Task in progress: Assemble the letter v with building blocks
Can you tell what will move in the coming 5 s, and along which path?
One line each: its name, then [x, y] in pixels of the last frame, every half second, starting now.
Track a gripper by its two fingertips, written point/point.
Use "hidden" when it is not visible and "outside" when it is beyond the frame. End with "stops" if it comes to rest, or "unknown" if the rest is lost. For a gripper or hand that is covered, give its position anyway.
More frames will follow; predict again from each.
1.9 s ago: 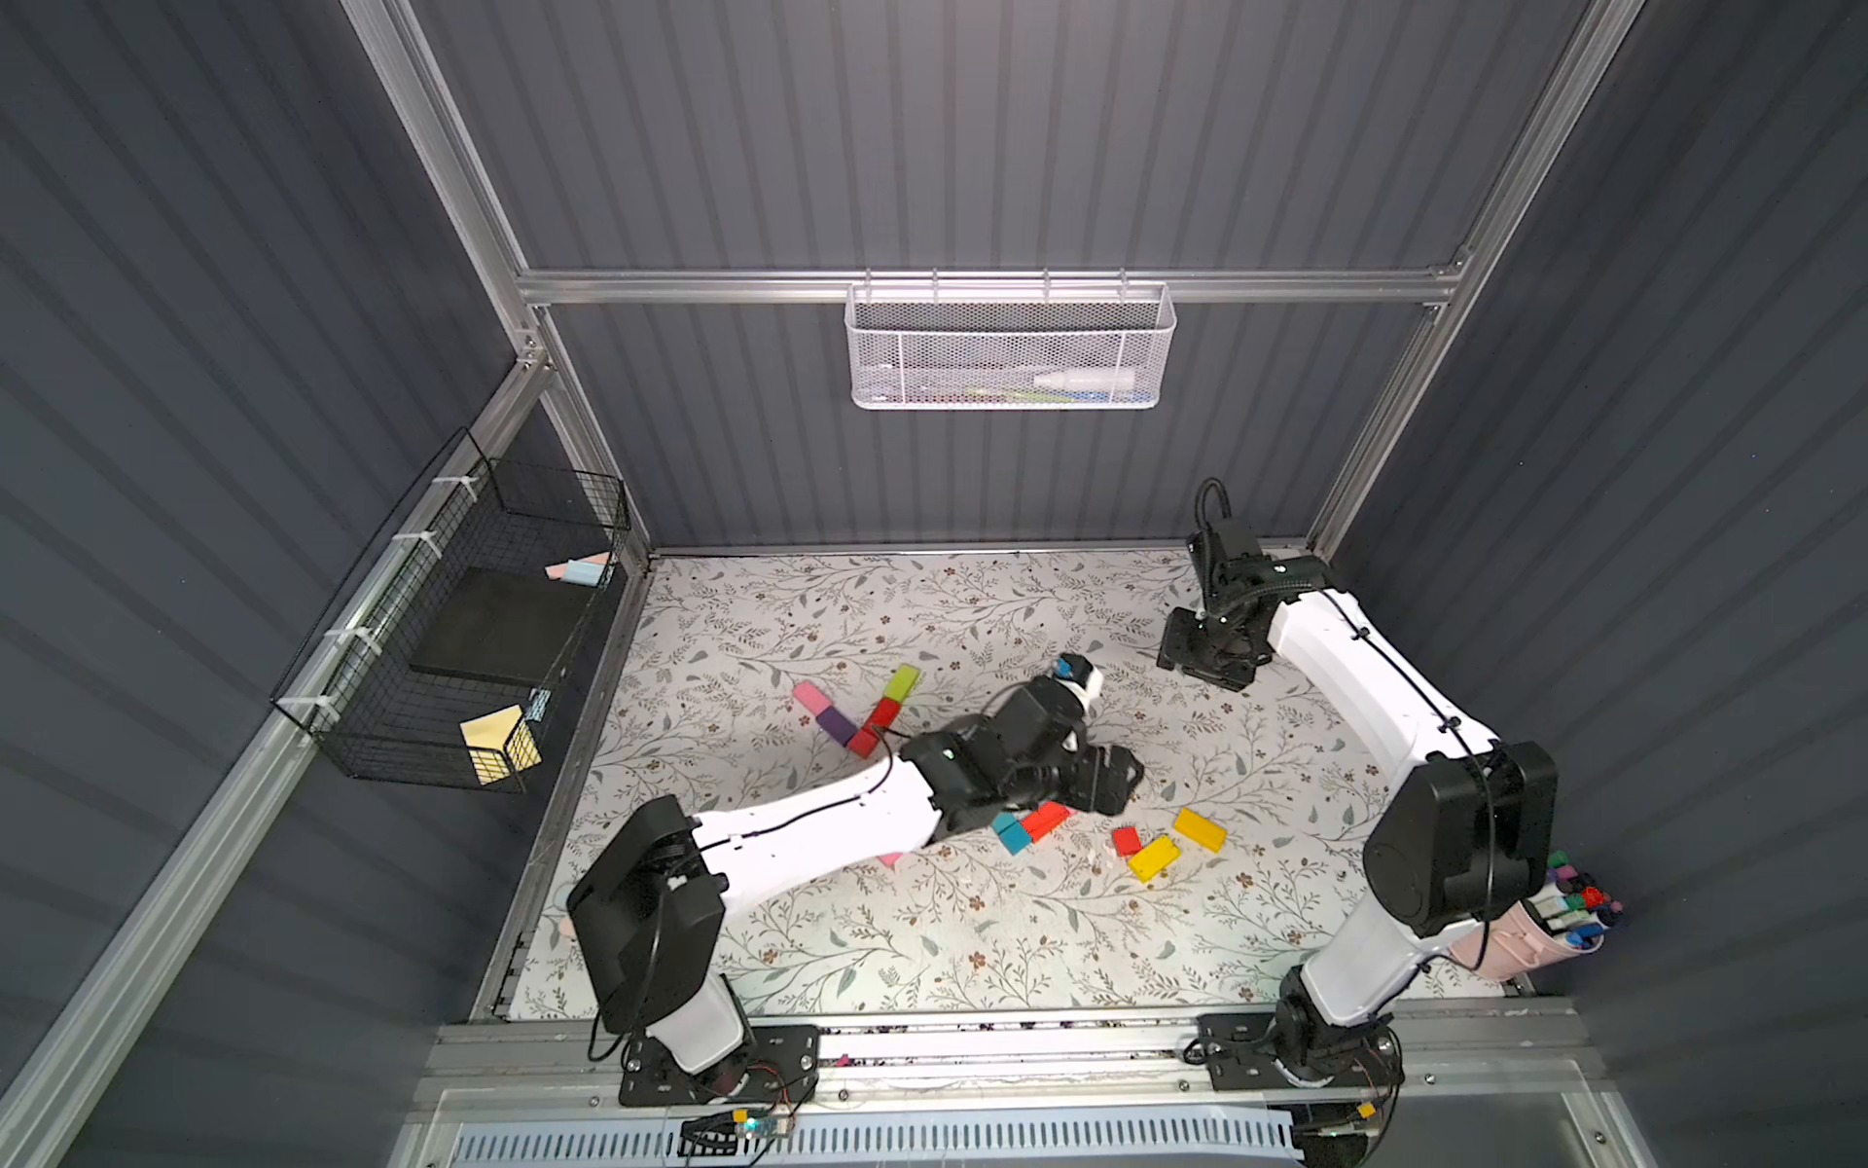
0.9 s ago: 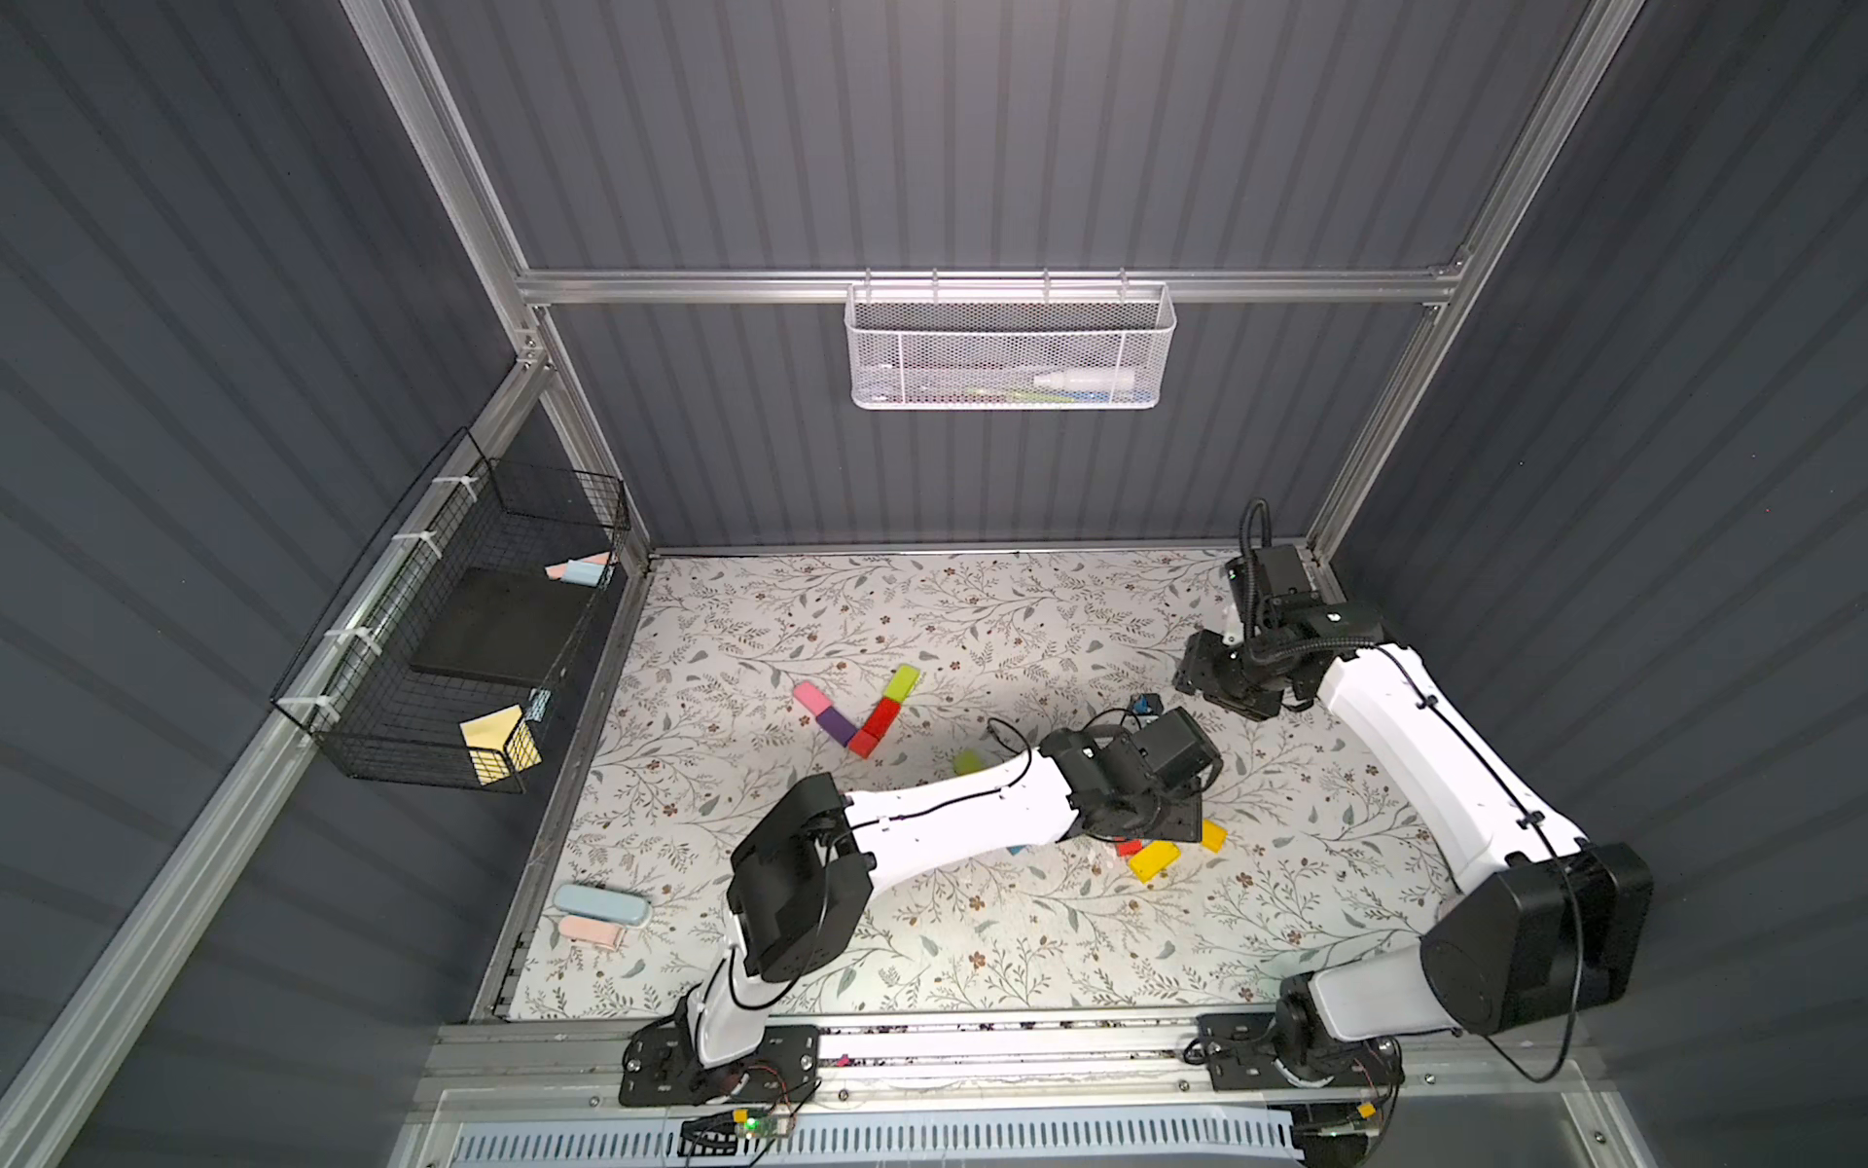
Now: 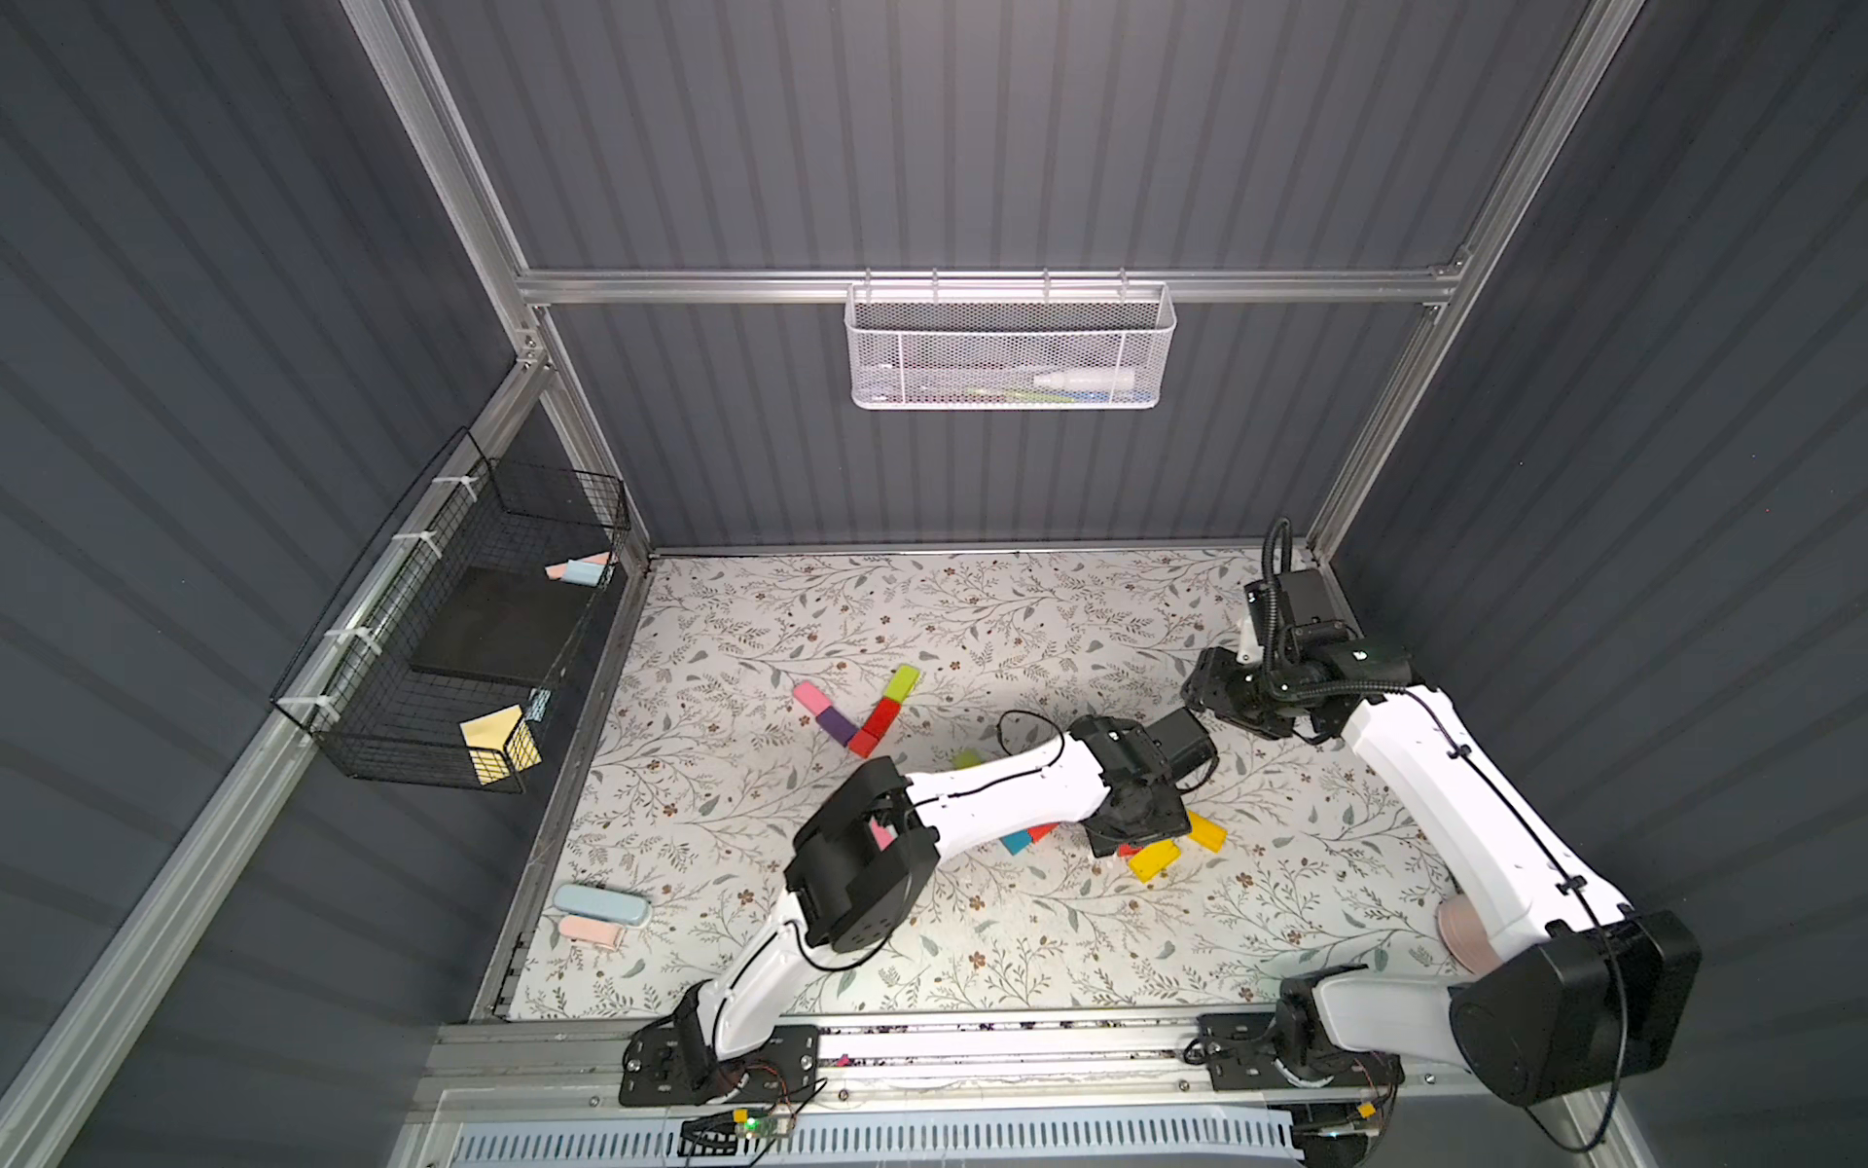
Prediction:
small red cube block: [1127, 841] [1127, 841] [1127, 841] [1127, 840] [1132, 832] hidden hidden [967, 913] [943, 912] [933, 901] hidden
robot's left gripper: [1117, 841]/[1169, 827] [1102, 842]/[1146, 822] [1105, 847]/[1143, 831] [1109, 841]/[1134, 830] [1120, 824]/[1138, 817] [1066, 799]/[1087, 786] [1001, 876]/[1020, 862] [958, 907]/[973, 888] [929, 895]/[943, 877] [916, 899]/[930, 882] [914, 888]/[929, 871]
robot's right gripper: [1183, 691]/[1226, 708] [1187, 702]/[1230, 721] [1198, 703]/[1241, 723] [1205, 721]/[1249, 741] [1207, 725]/[1251, 746] [1186, 719]/[1235, 743] [1131, 723]/[1200, 746] [1125, 722]/[1195, 744] [1122, 725]/[1191, 746] [1107, 738]/[1178, 755] [1103, 743]/[1175, 758]

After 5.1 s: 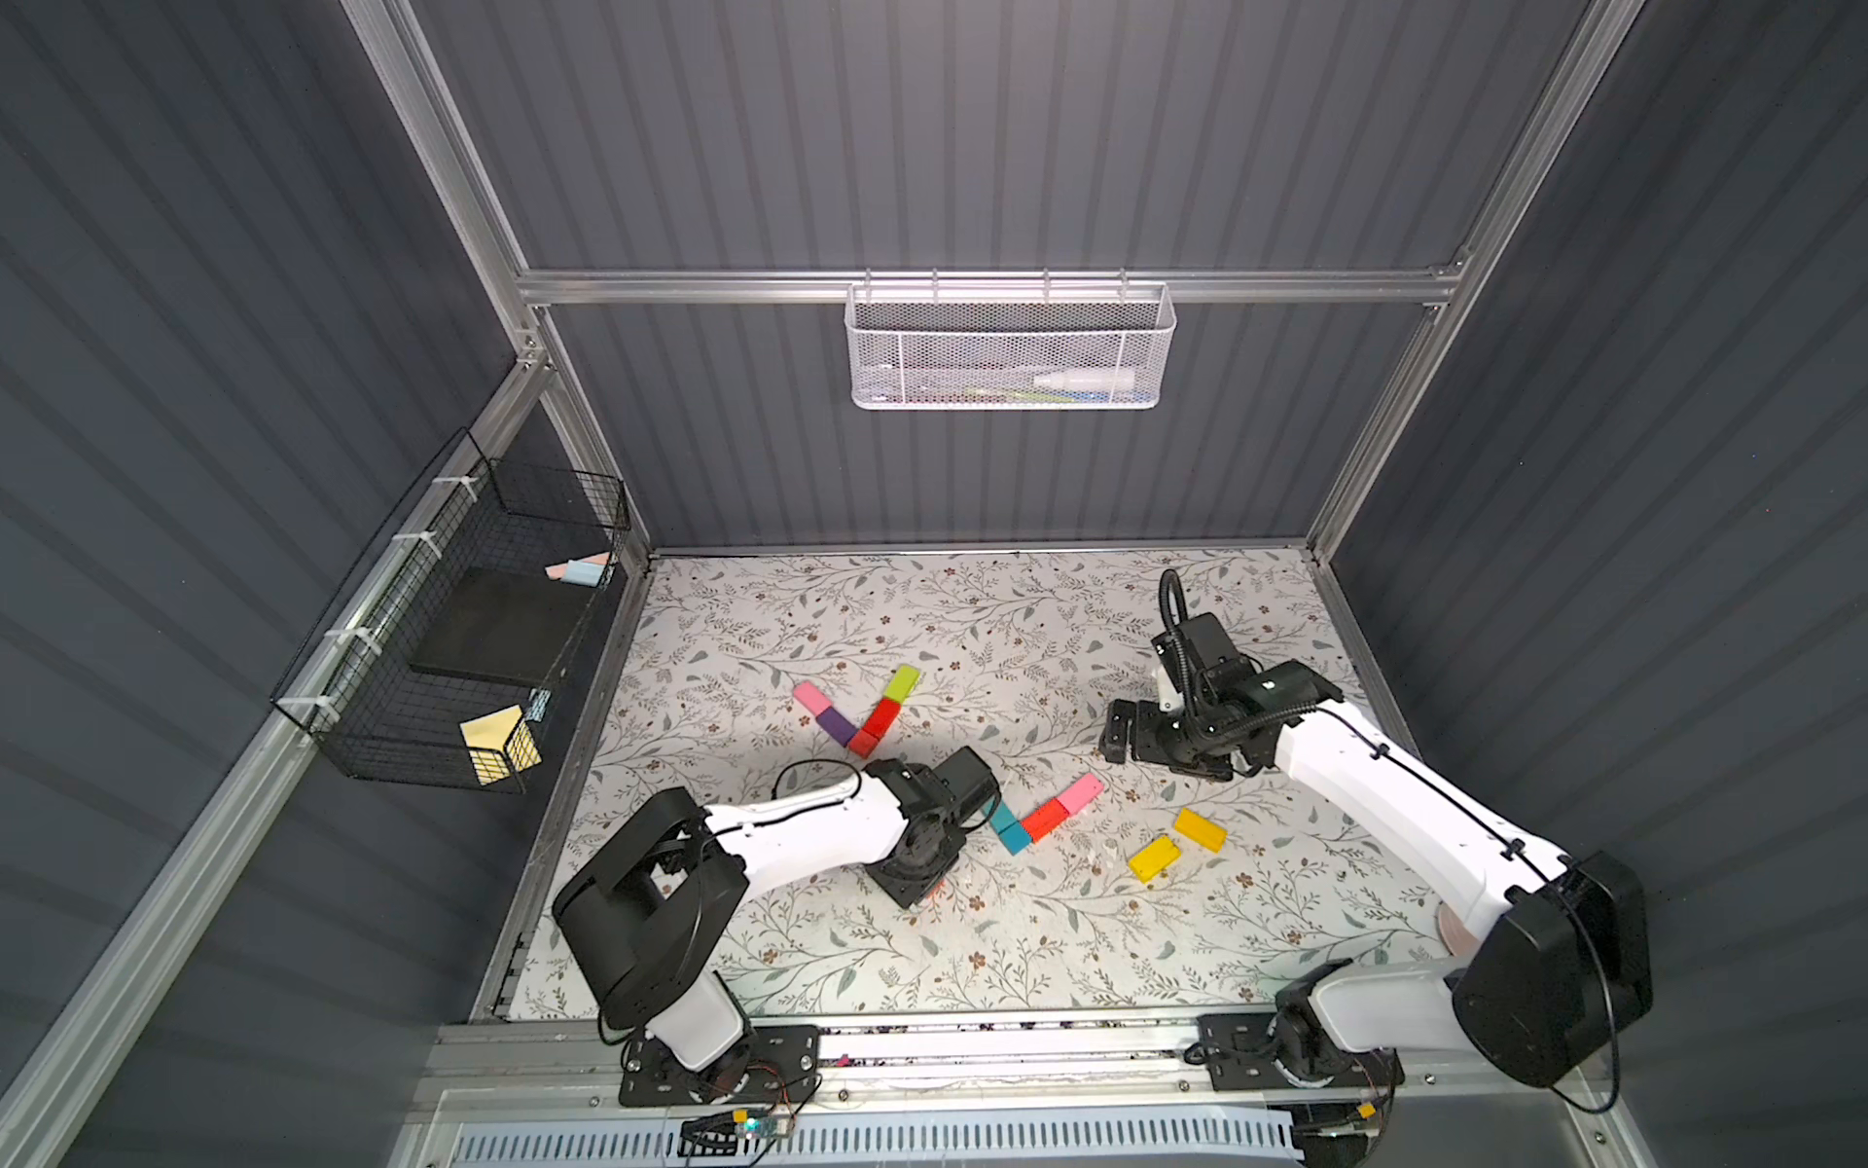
robot's left gripper: [914, 883]/[929, 867] [947, 757]/[959, 744] [891, 652]/[920, 607] [797, 473]/[872, 421] [841, 438]/[924, 407] [842, 463]/[923, 436] [839, 467]/[921, 441] [836, 473]/[918, 446] [829, 483]/[912, 456] [822, 486]/[905, 459] [815, 486]/[897, 458]
robot's right gripper: [1102, 746]/[1174, 759] [1112, 770]/[1187, 777] [1049, 823]/[1117, 808] [930, 832]/[981, 814] [935, 847]/[972, 832] [941, 836]/[977, 822] [939, 841]/[973, 827] [936, 843]/[967, 830] [944, 846]/[964, 837] [938, 876]/[958, 865] [919, 878]/[938, 867]

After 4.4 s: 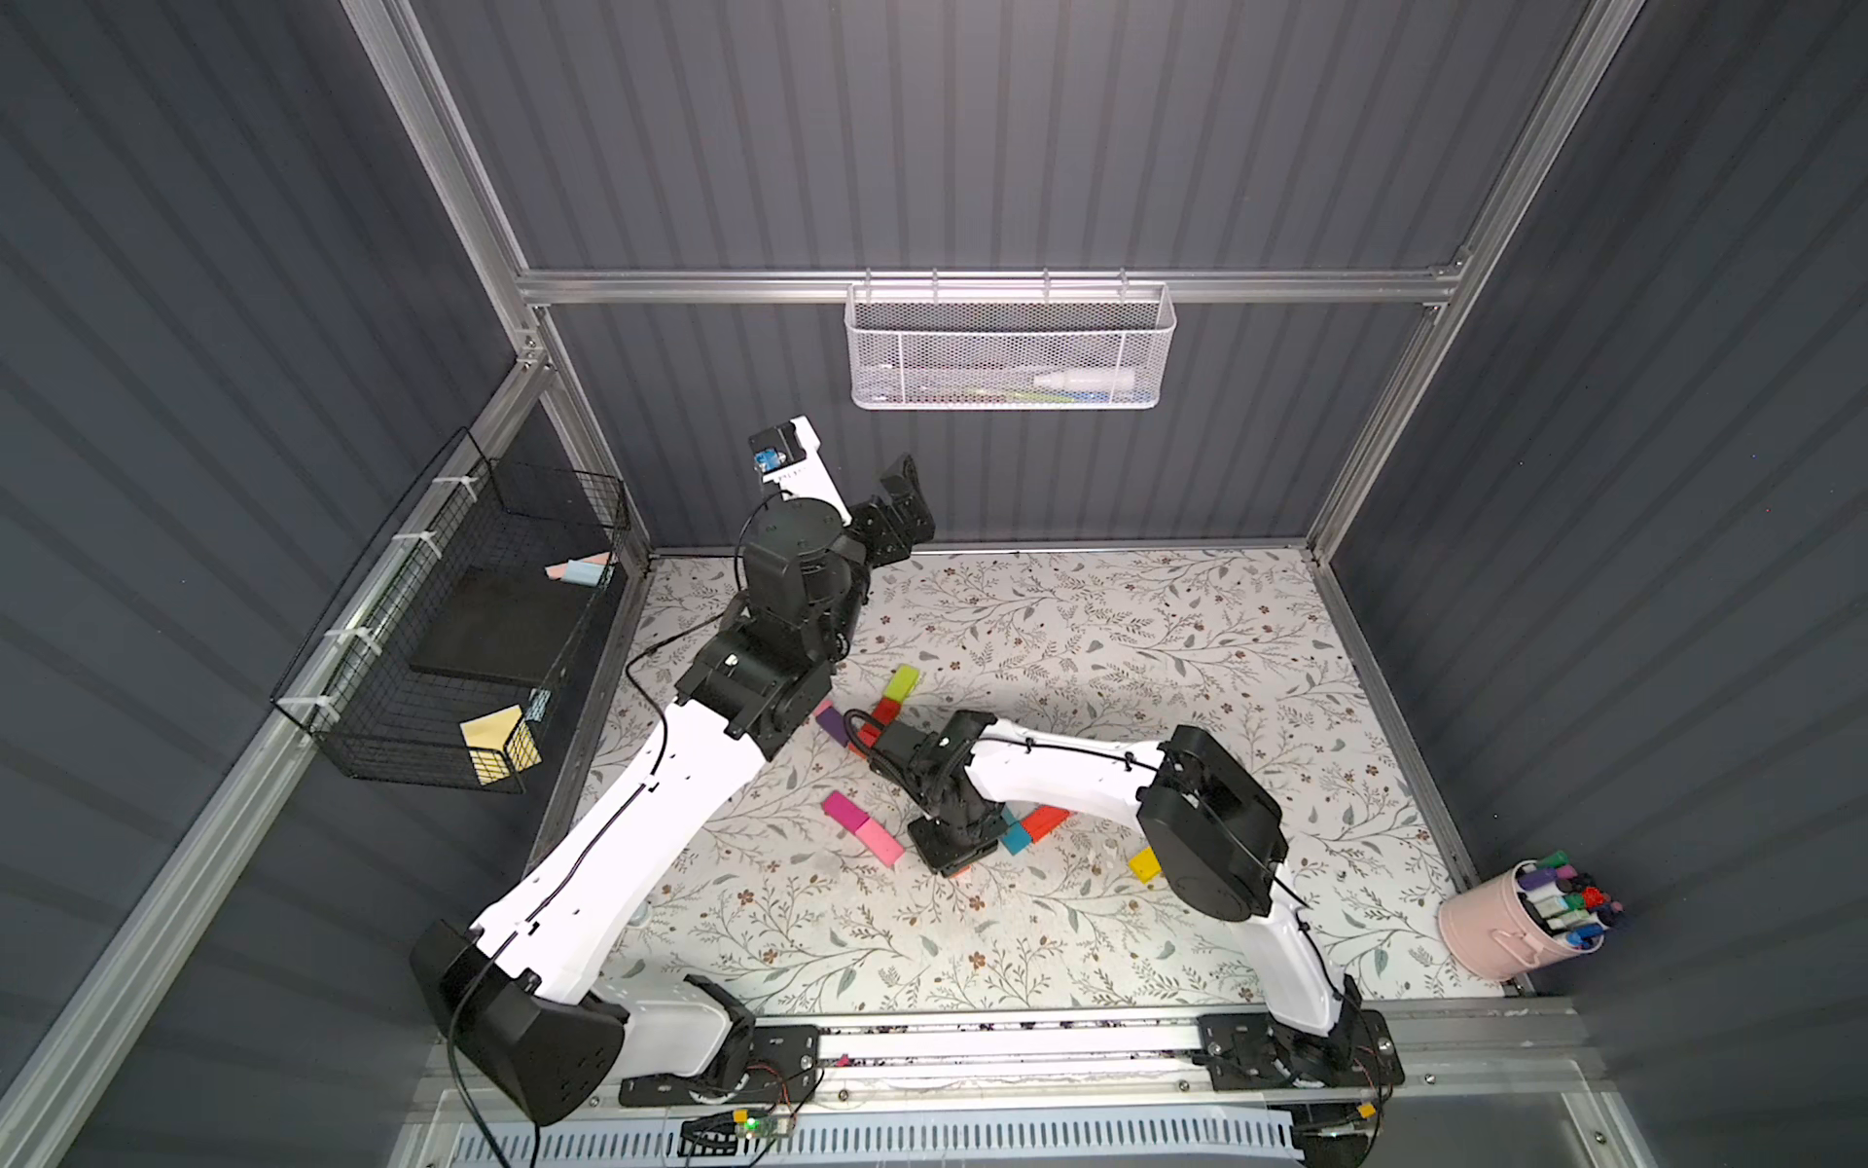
robot's right gripper: [944, 873]/[963, 862] [920, 876]/[940, 864] [919, 883]/[938, 871] [911, 893]/[929, 879] [911, 894]/[927, 879] [906, 889]/[922, 873] stops

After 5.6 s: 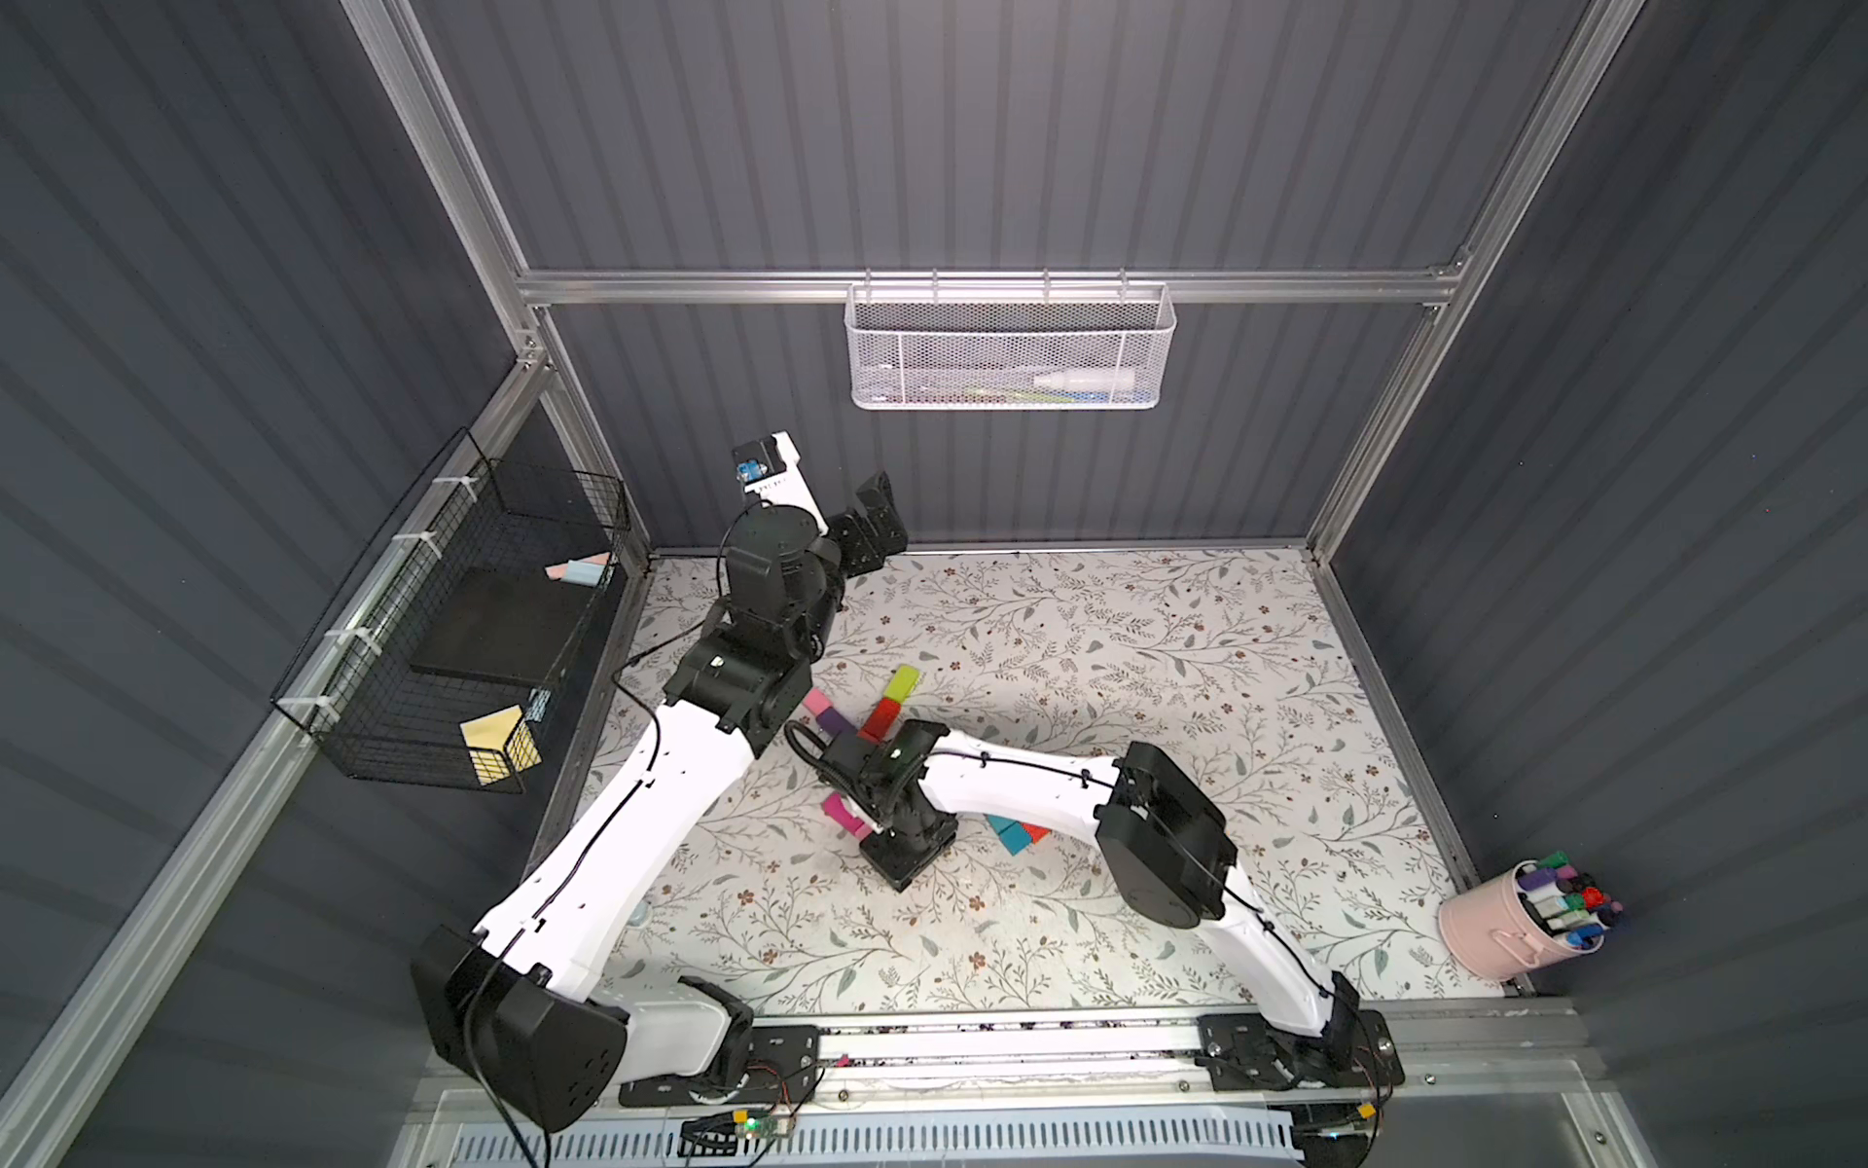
robot's left gripper: [802, 502]/[882, 476] [805, 500]/[885, 475] [806, 501]/[885, 478] [804, 497]/[882, 475] [797, 496]/[875, 473] [793, 502]/[871, 479] [791, 501]/[869, 479] [792, 501]/[870, 479] [791, 500]/[869, 479] [818, 500]/[894, 488] [1004, 594]/[1074, 607]
robot's right gripper: [893, 887]/[921, 861] [905, 879]/[937, 846] [928, 830]/[938, 823] [934, 881]/[934, 880] [932, 894]/[933, 893] [922, 888]/[923, 887] [919, 887]/[920, 886] [914, 886]/[915, 885] [921, 889]/[922, 888] [988, 769]/[1033, 759] [1152, 682]/[1224, 706]

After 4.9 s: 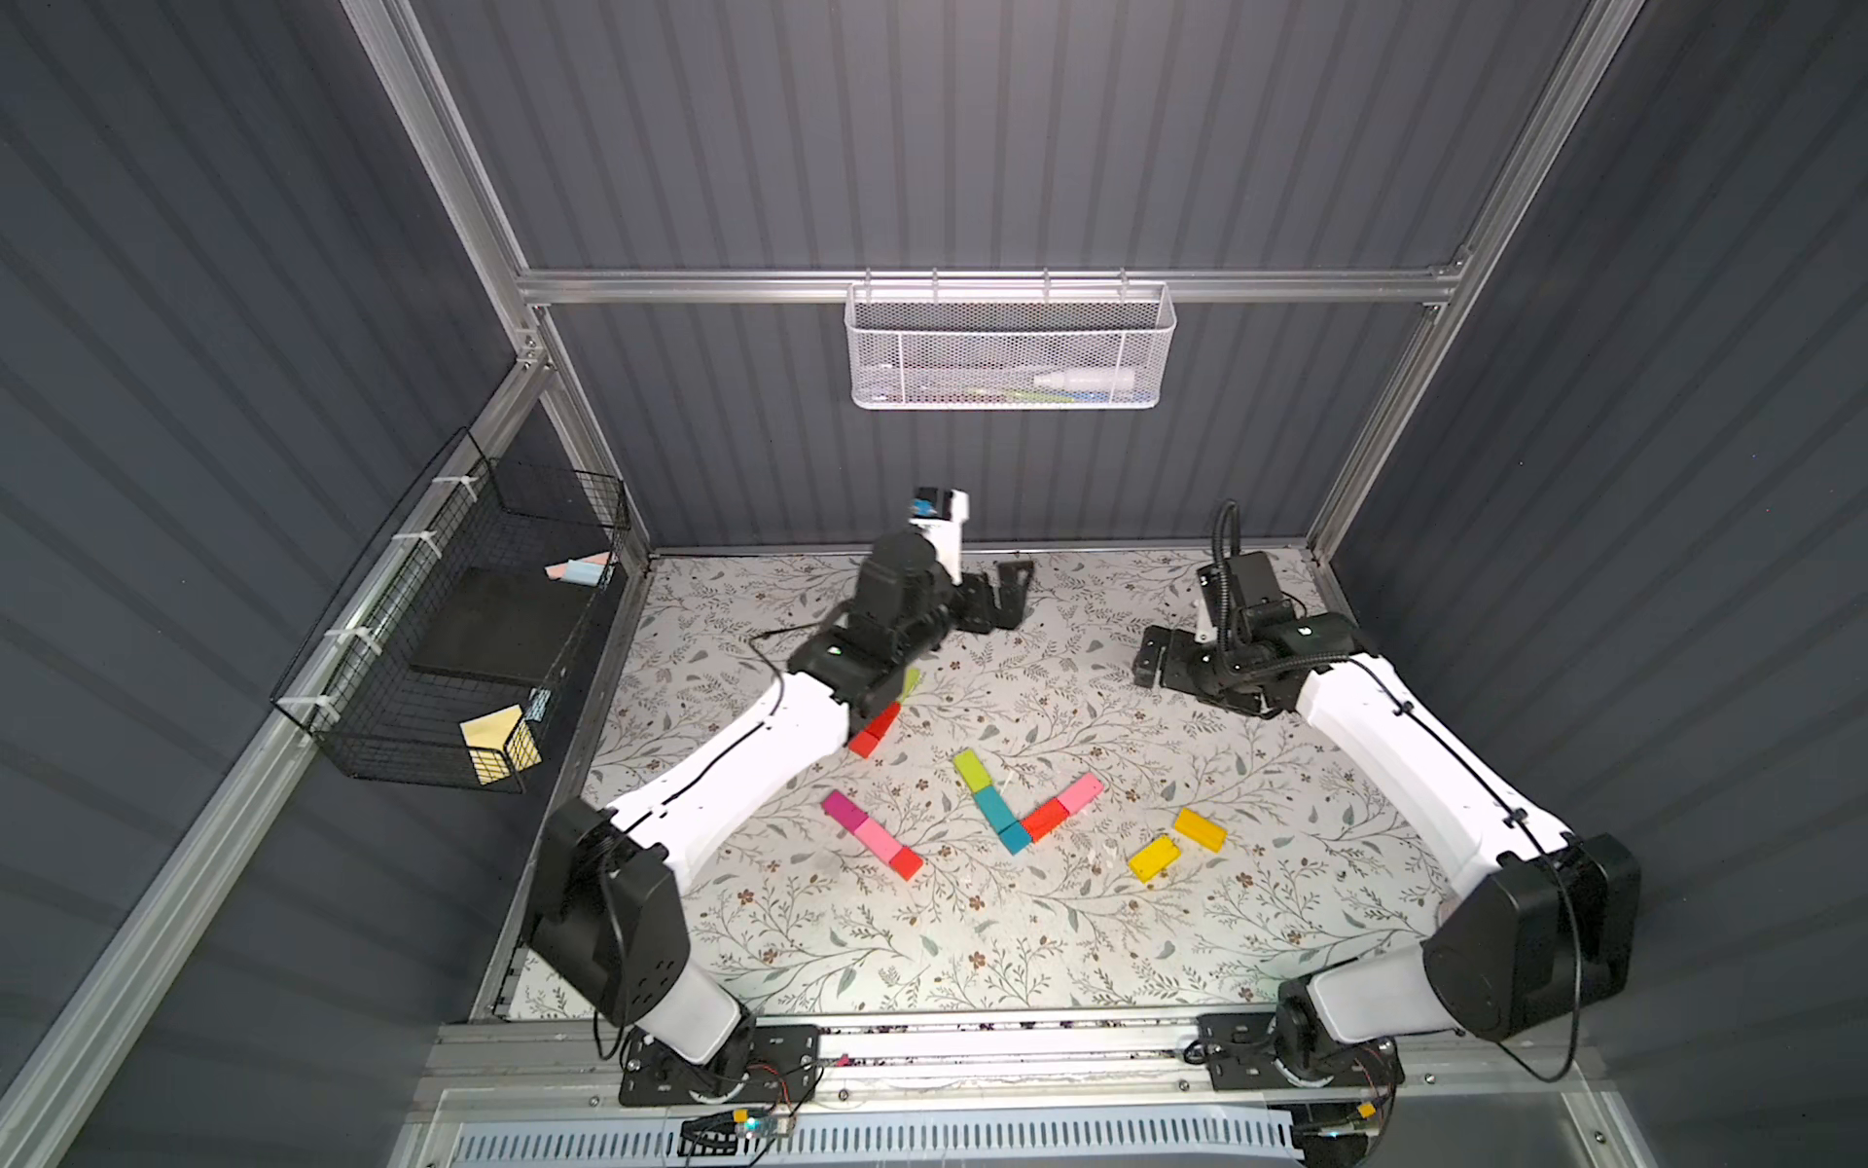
yellow rectangular block: [1153, 858] [1153, 858] [1153, 858] [1166, 851] [1176, 828] [1179, 806] stops
robot's left gripper: [961, 560]/[1031, 567] [984, 554]/[1058, 566] [971, 538]/[1047, 553] [954, 536]/[1032, 550] [945, 533]/[1022, 544] [942, 531]/[1018, 543] [941, 528]/[1018, 540] [942, 529]/[1018, 540] [939, 528]/[1015, 539] [932, 541]/[1006, 552] [770, 505]/[841, 487]
robot's right gripper: [1134, 668]/[1205, 688] [1163, 825]/[1238, 844] [1169, 860]/[1236, 887] [1182, 838]/[1247, 867] [1184, 808]/[1247, 834] [1193, 795]/[1248, 823] [1199, 816]/[1246, 841] [1189, 833]/[1232, 855] [1200, 832]/[1219, 841] [1182, 761]/[1204, 769] [966, 780]/[987, 782]

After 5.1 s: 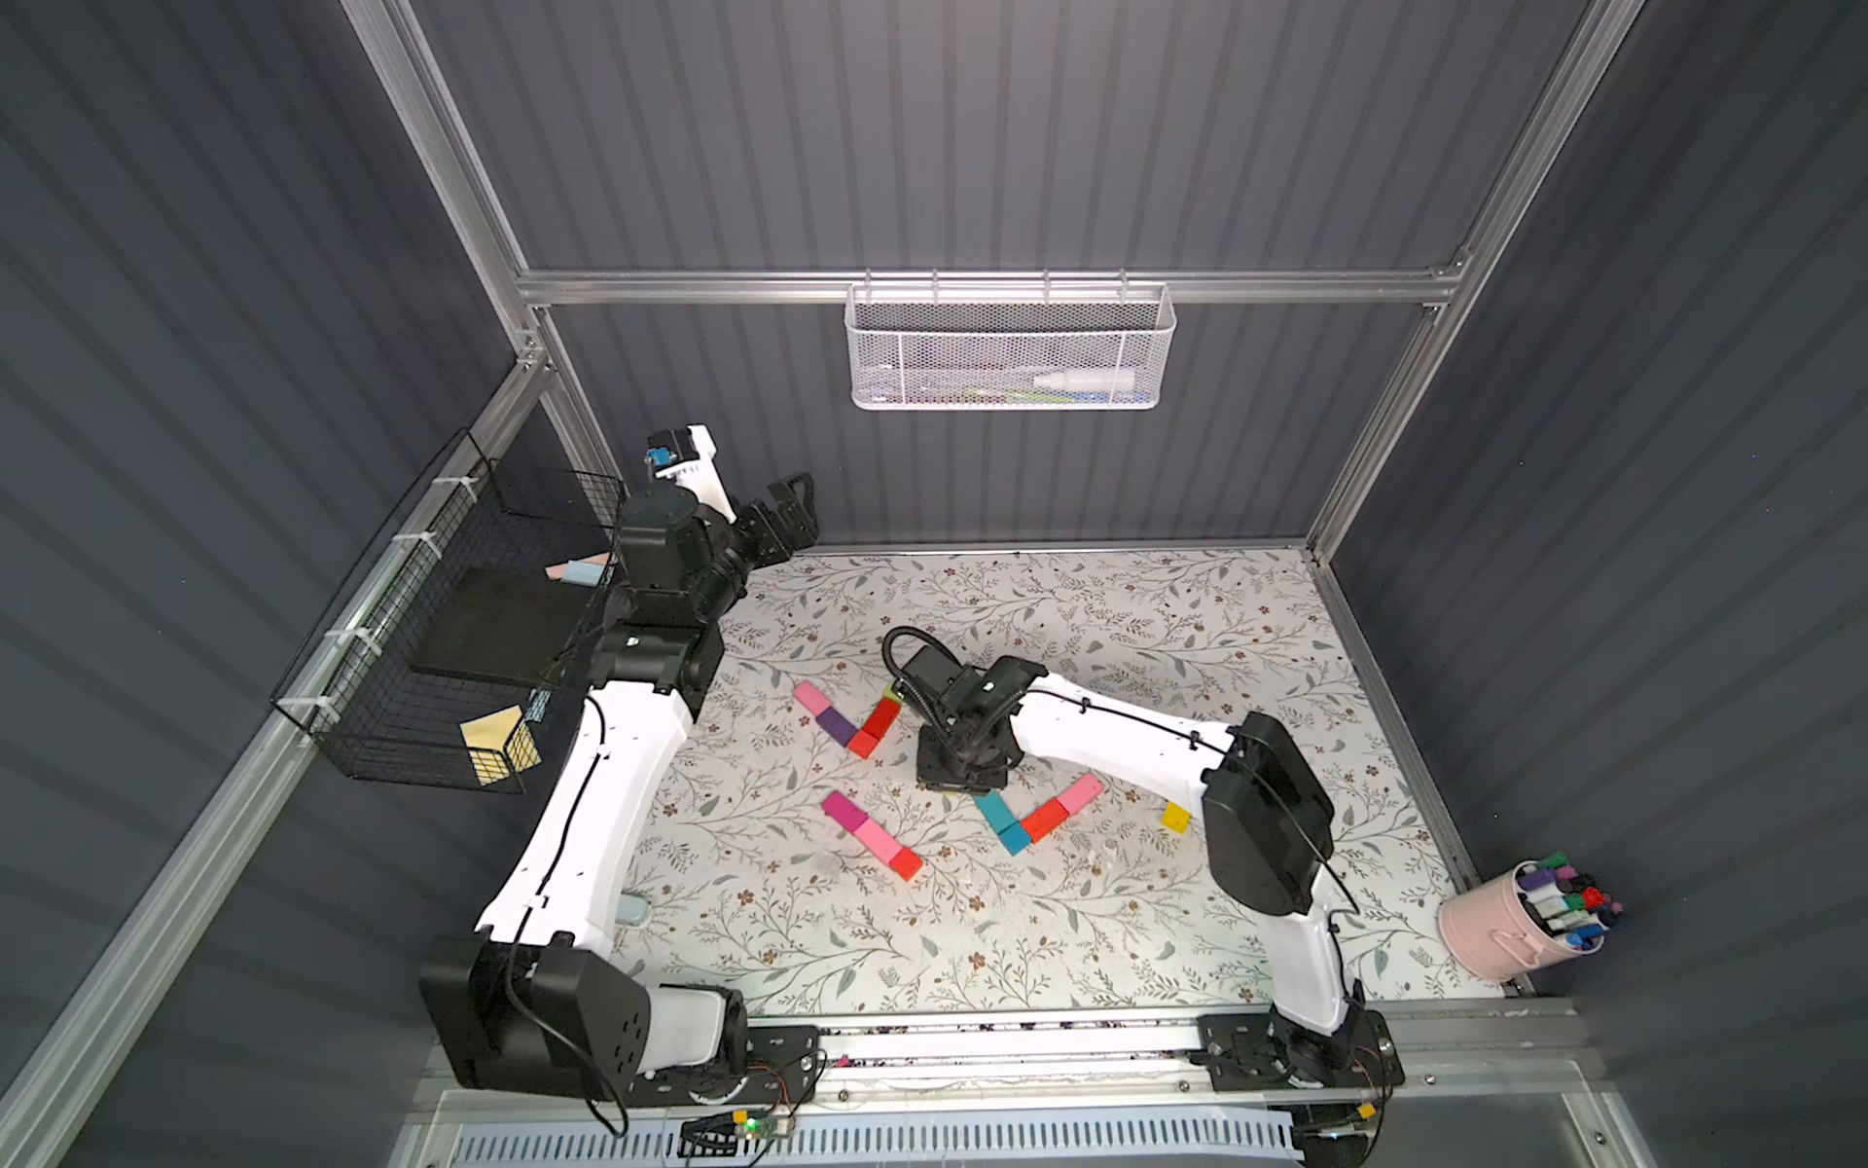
robot's left gripper: [743, 499]/[814, 478] [758, 503]/[826, 486] [760, 505]/[827, 488] [762, 516]/[829, 500] [771, 568]/[837, 552] [878, 690]/[899, 686] [930, 770]/[931, 770] [922, 788]/[923, 787] [891, 774]/[892, 774] [904, 780]/[905, 780] [908, 788]/[908, 788]
robot's right gripper: [934, 782]/[955, 784] [911, 804]/[932, 805] [908, 832]/[928, 834] [903, 832]/[929, 836] [907, 800]/[939, 802] [968, 811]/[984, 810] [965, 831]/[967, 831] [951, 844]/[953, 844] stops

